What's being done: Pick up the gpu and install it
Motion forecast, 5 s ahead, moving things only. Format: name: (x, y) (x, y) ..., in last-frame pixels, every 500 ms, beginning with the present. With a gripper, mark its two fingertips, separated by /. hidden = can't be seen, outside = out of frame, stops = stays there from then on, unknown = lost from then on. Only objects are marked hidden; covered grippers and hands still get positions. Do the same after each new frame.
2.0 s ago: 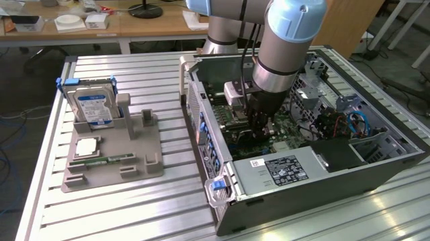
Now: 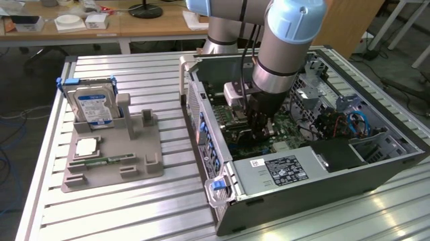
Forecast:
gripper: (250, 134)/(253, 141) (250, 132)/(253, 140) (250, 131)/(254, 138) (251, 129)/(254, 137) (251, 127)/(255, 134) (252, 125)/(255, 132) (252, 123)/(256, 130) (254, 126)/(254, 127) stops

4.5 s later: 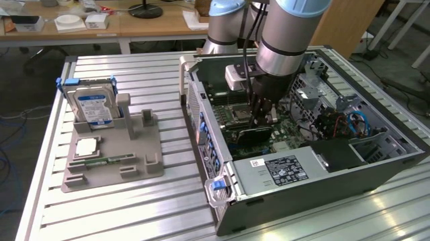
gripper: (254, 126)/(254, 126) (254, 126)/(254, 126) (253, 126)/(253, 126) (248, 127)/(248, 127) (243, 128)/(243, 128) (239, 128)/(239, 128) (239, 127)/(239, 127) (238, 127)/(238, 127) (237, 127)/(237, 127) (235, 126)/(235, 126) (229, 126)/(229, 127)

